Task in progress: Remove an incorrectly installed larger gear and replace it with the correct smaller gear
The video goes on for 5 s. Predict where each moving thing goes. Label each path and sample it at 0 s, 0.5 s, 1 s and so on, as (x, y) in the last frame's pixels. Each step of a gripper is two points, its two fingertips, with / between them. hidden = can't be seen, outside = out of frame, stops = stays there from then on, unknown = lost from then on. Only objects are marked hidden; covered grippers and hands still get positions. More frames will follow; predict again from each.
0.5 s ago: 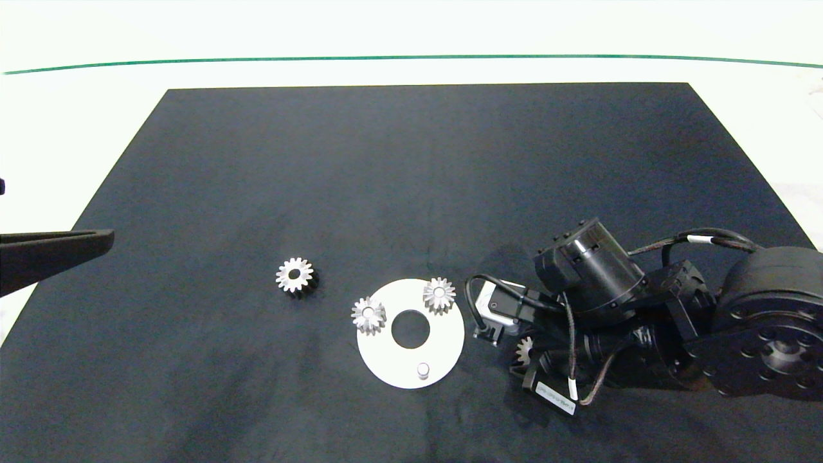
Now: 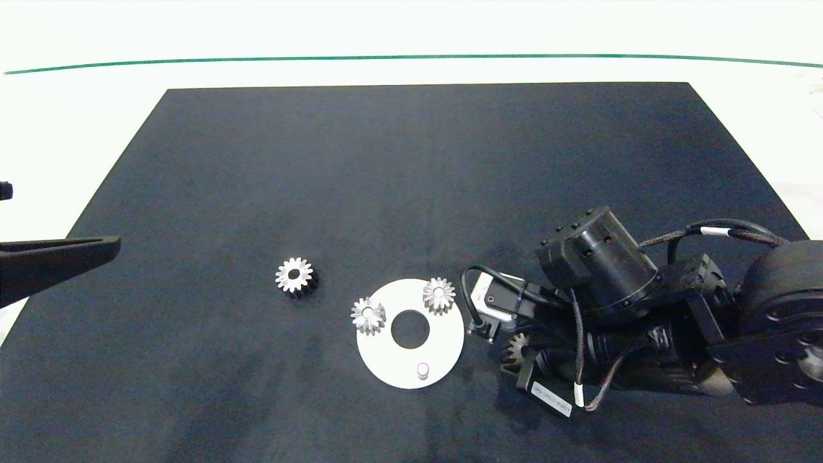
small silver gear: (525, 351) (477, 343) (430, 336) (423, 344) (417, 353) (416, 359) (415, 365) (416, 366) (418, 368) (420, 370) (423, 373)
robot's left gripper: outside/(106, 235) outside/(104, 235) outside/(105, 236) (3, 192)/(113, 245) (6, 193)/(116, 247) (6, 193)/(116, 248) (7, 193)/(116, 248) (11, 198)/(120, 255) (13, 199)/(121, 256) (18, 202)/(125, 262) (26, 206)/(132, 266)
robot's right gripper: (507, 355)/(514, 335) (458, 333)/(467, 313) (414, 339)/(424, 319) (405, 350)/(415, 329) (401, 358)/(410, 337) (399, 364)/(409, 344) (396, 370)/(406, 349) (398, 372)/(407, 350) (400, 374)/(409, 353) (403, 377)/(412, 356) (407, 378)/(416, 356)

